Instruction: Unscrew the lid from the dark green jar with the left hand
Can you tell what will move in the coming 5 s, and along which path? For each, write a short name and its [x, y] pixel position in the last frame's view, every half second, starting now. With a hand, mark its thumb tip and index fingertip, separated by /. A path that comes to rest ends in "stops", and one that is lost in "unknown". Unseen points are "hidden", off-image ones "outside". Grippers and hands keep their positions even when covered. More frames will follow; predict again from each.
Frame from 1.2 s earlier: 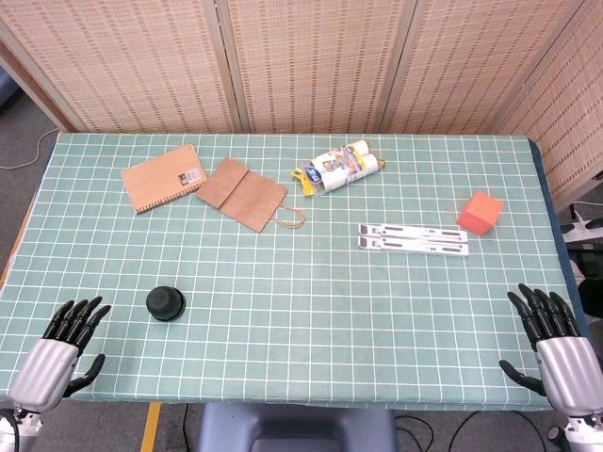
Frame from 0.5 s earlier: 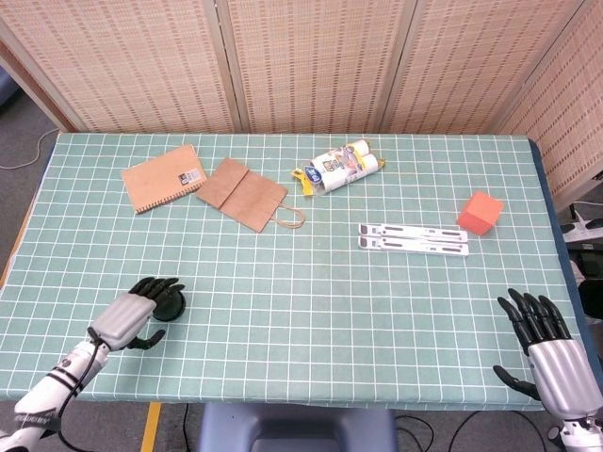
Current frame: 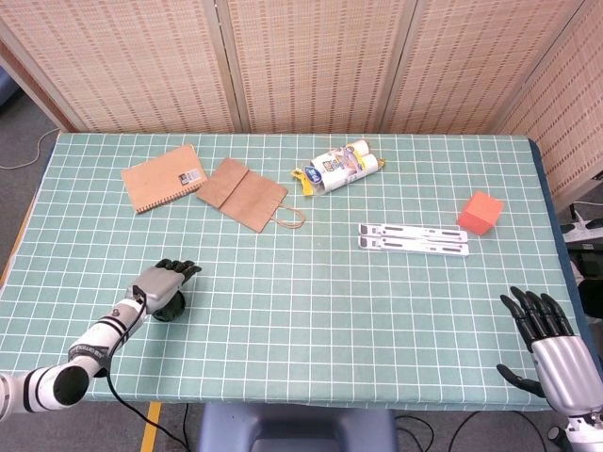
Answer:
dark green domed jar lid: [164, 302] [164, 302] [164, 302] [164, 302] [163, 302] [170, 298] [180, 292] [186, 283] [146, 267] [165, 281] [166, 281]
dark round jar base with white dice: [168, 305] [168, 305] [168, 305] [168, 305] [167, 304] [175, 300] [186, 294] [192, 286] [152, 270] [171, 283] [173, 282]
left robot hand: [170, 312]/[201, 269] [167, 323]/[193, 279] [155, 325]/[180, 281] [156, 325]/[179, 283] [155, 323]/[178, 284] [164, 320]/[185, 281] [175, 313]/[194, 275] [182, 304]/[199, 266] [140, 295]/[161, 251] [162, 304]/[178, 263] [163, 302]/[179, 263]

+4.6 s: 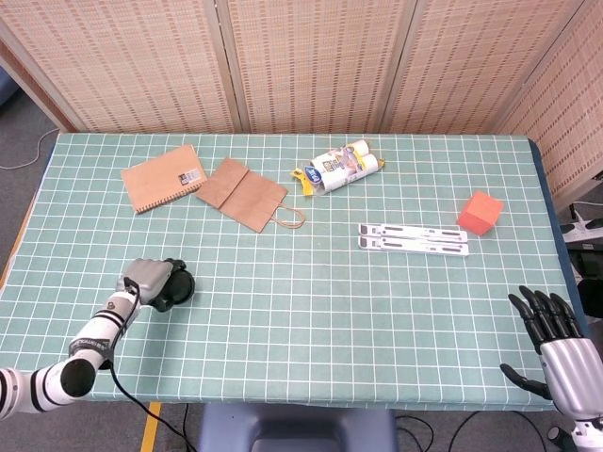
dark green domed jar lid: [171, 284] [165, 280] [155, 283] [148, 285] [150, 283] [152, 282] [152, 281] [154, 280] [154, 277] [136, 269] [111, 273]
dark round jar base with white dice: [178, 286] [171, 282] [161, 285] [152, 288] [154, 285] [155, 283] stops
left robot hand: [170, 306]/[184, 266] [161, 301]/[178, 262] [150, 306]/[168, 266] [141, 310]/[161, 268] [142, 309]/[166, 262] [144, 308]/[169, 260] [137, 305]/[160, 257] [137, 302]/[158, 259] [138, 296]/[155, 257] [121, 287]/[133, 249] [97, 292]/[106, 253]

